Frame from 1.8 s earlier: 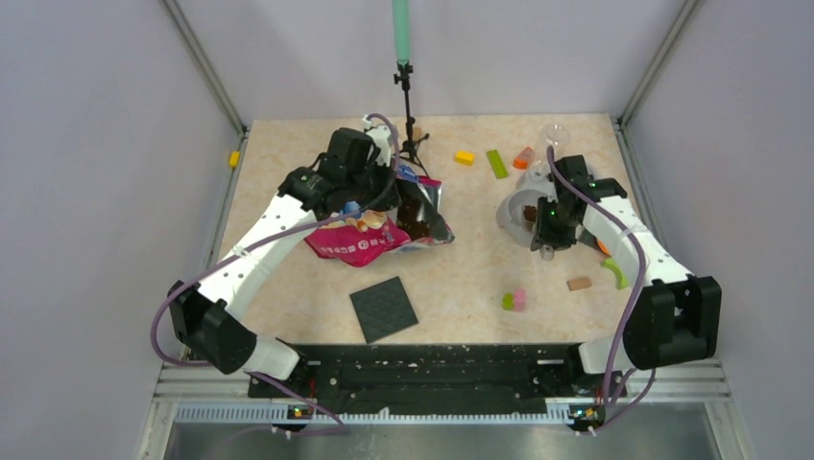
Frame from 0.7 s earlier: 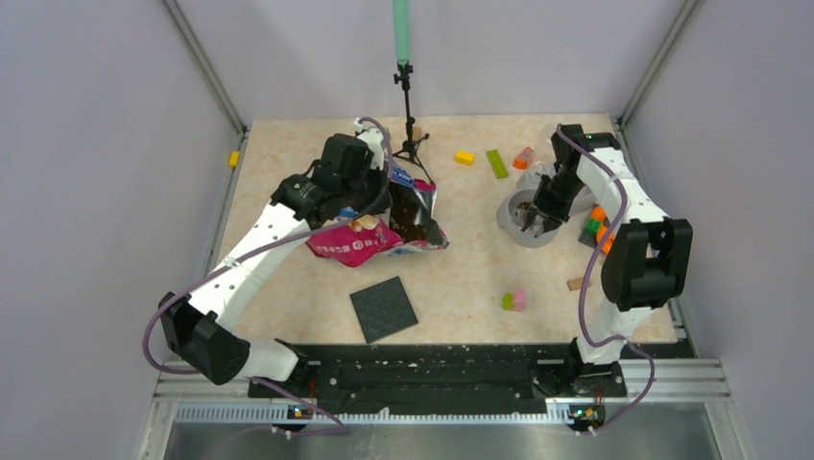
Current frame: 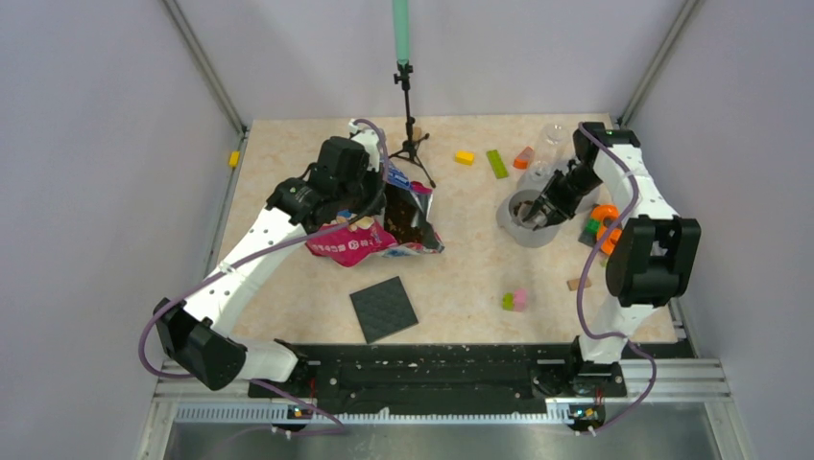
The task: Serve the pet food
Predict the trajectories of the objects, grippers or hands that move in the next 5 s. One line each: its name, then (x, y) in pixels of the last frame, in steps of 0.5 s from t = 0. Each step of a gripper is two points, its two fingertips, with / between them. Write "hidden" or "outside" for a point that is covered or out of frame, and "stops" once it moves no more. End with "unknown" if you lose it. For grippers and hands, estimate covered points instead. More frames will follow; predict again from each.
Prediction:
clear plastic scoop: (530, 212) (529, 213) (529, 212) (536, 209) (501, 201) (469, 224) (440, 233) (431, 221) (435, 231) (431, 244) (418, 241)
robot's left gripper: (383, 202)/(383, 202) (383, 201)/(383, 201) (383, 202)/(383, 202) (383, 203)/(383, 203) (387, 204)/(387, 204) (391, 201)/(391, 201) (392, 199)/(392, 199) (402, 224)/(402, 224) (409, 243)/(409, 243) (405, 234)/(405, 234) (400, 230)/(400, 230)
robot's right gripper: (526, 222)/(534, 229) (526, 215)/(533, 222) (524, 218)/(530, 225) (531, 223)/(538, 230) (514, 220)/(522, 224) (478, 247)/(486, 246) (457, 262)/(465, 259) (448, 267)/(457, 265) (458, 274)/(466, 273) (456, 276)/(465, 273) (429, 262)/(437, 259)

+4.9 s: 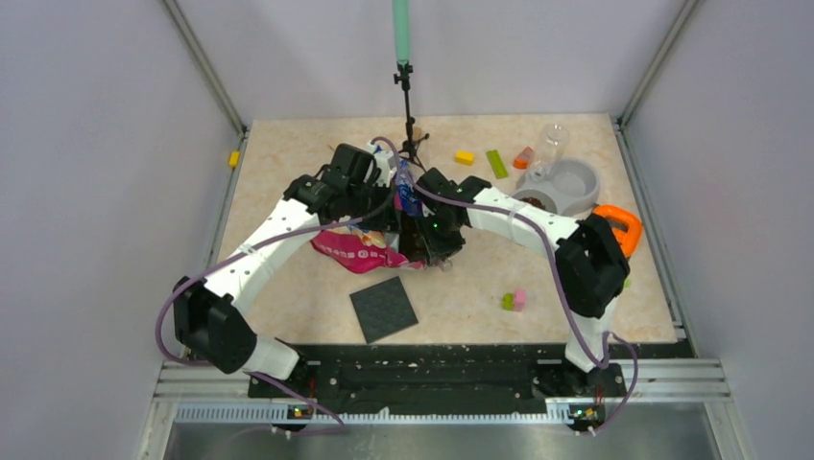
clear plastic scoop: (417, 241) (420, 240) (427, 237) (432, 236) (439, 237) (452, 240) (465, 243) (487, 229) (512, 214) (556, 207) (575, 194)
robot's left gripper: (401, 231)/(401, 231) (399, 229)/(399, 229) (400, 226)/(400, 226) (402, 223)/(402, 223) (402, 221)/(402, 221) (400, 220)/(400, 220) (394, 211)/(394, 211) (390, 209)/(390, 209) (387, 210)/(387, 210) (383, 214)/(383, 214) (381, 213)/(381, 213)
robot's right gripper: (431, 263)/(439, 260) (434, 266)/(442, 261) (450, 272)/(456, 266) (451, 269)/(457, 263) (462, 267)/(468, 260) (476, 278)/(483, 272) (487, 279)/(495, 273) (496, 266)/(504, 261) (519, 246)/(529, 243) (558, 235)/(568, 236) (573, 221)/(582, 223)

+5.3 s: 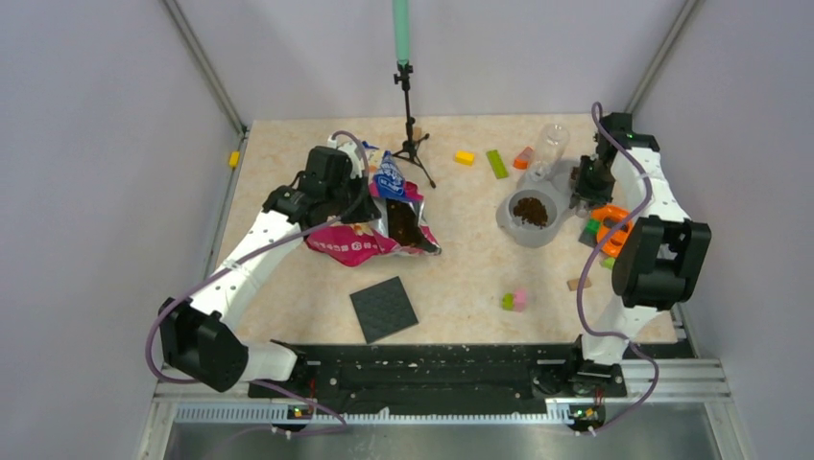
clear plastic scoop: (580, 183) (570, 179) (566, 179) (568, 179) (571, 179) (571, 179) (574, 180) (565, 203) (502, 228) (436, 245) (412, 243)
robot's right gripper: (573, 207)/(582, 210) (560, 201)/(568, 205) (554, 193)/(561, 199) (555, 188)/(559, 196) (560, 179)/(563, 188) (560, 180)/(561, 189) (563, 178)/(564, 187) (571, 220)/(575, 228) (510, 264)/(519, 265) (456, 275)/(464, 271) (436, 273)/(444, 269)

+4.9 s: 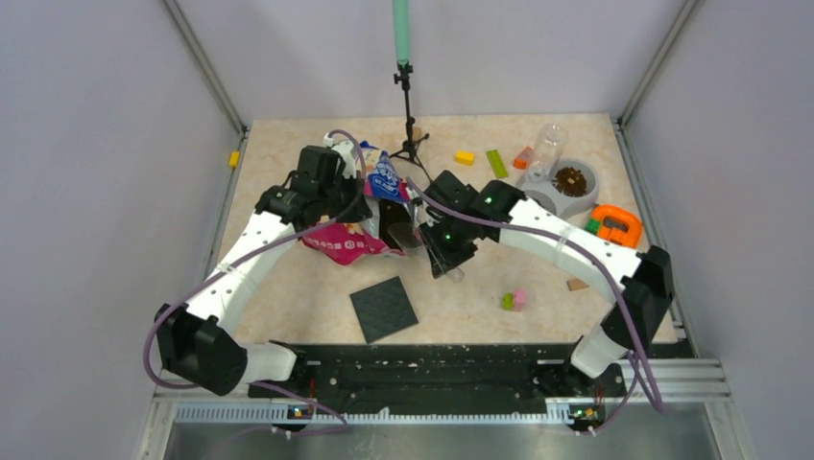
clear plastic scoop: (413, 243) (403, 241) (393, 236) (384, 235) (384, 234) (391, 235) (400, 236) (406, 236) (409, 235) (416, 232) (424, 230)
robot's right gripper: (437, 273)/(445, 269) (421, 274)/(429, 271) (410, 261)/(418, 258) (398, 260)/(405, 256) (400, 258)/(408, 253) (411, 260)/(418, 255) (429, 268)/(436, 263) (431, 268)/(438, 263) (436, 268)/(443, 262) (440, 263)/(447, 256) (451, 265)/(459, 258)

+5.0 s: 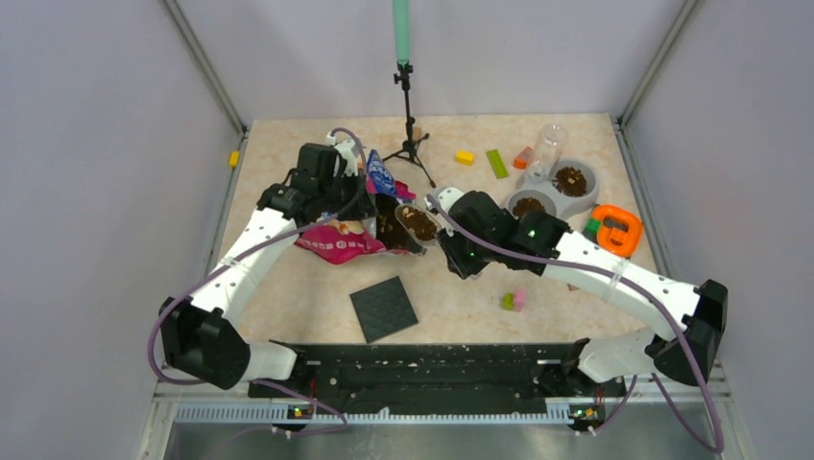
clear plastic scoop: (425, 230) (461, 220) (518, 207) (529, 218) (528, 217) (526, 215) (525, 214) (525, 213) (529, 223) (530, 225) (539, 211)
robot's right gripper: (452, 265)/(460, 259) (483, 256)/(492, 250) (525, 242)/(535, 241) (533, 248)/(543, 249) (527, 243)/(536, 246) (526, 233)/(534, 238) (519, 231)/(526, 238) (522, 226)/(529, 233) (521, 235)/(526, 244) (522, 237)/(527, 246) (526, 225)/(531, 233)

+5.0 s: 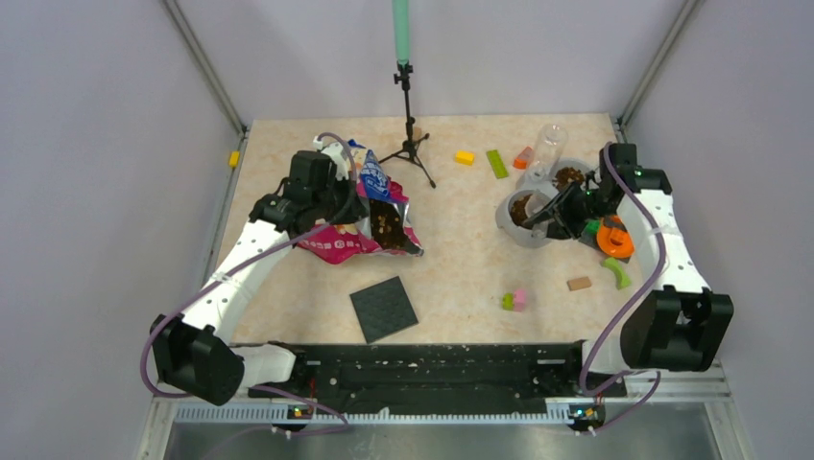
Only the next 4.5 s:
pink and blue pet food bag: (357, 213) (357, 213) (356, 213) (353, 214) (347, 215) (344, 214) stops
clear plastic scoop: (539, 210) (528, 197) (472, 184) (427, 219) (400, 252) (388, 246) (380, 241) (376, 237) stops
robot's right gripper: (526, 225)/(532, 234) (518, 230)/(526, 235) (474, 225)/(483, 224) (437, 286)/(443, 280) (417, 281)/(425, 277) (400, 271)/(409, 270) (386, 265)/(395, 265) (383, 260)/(391, 259) (382, 253)/(390, 250) (393, 249)/(401, 246)

